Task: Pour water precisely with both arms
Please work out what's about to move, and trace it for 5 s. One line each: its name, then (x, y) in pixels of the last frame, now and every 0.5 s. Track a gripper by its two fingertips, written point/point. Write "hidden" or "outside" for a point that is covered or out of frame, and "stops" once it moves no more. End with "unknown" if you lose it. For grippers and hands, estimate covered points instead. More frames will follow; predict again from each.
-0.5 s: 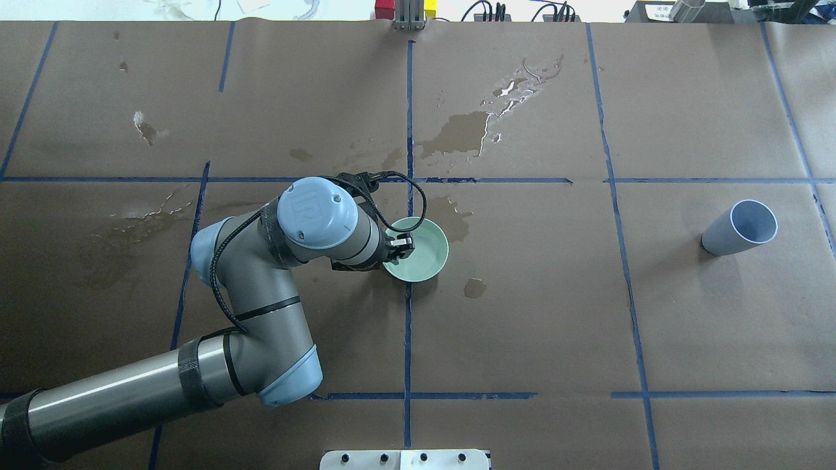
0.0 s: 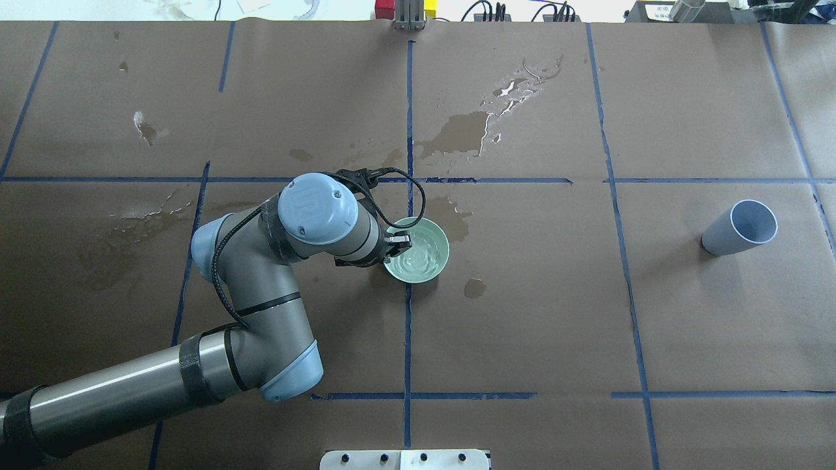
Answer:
light green bowl: (417, 249) (394, 241) (371, 233) (312, 227) (228, 225) (145, 233) (94, 245) (83, 248) (73, 251) (66, 254) (67, 255)
robot's left gripper: (382, 260)/(389, 258) (376, 250)/(377, 250) (339, 243)/(340, 243) (282, 235)/(283, 235) (201, 231)/(202, 230) (112, 236)/(113, 236) (61, 244)/(62, 244) (46, 248)/(47, 249) (41, 251)/(42, 251) (37, 253)/(42, 253) (12, 244)/(49, 247)

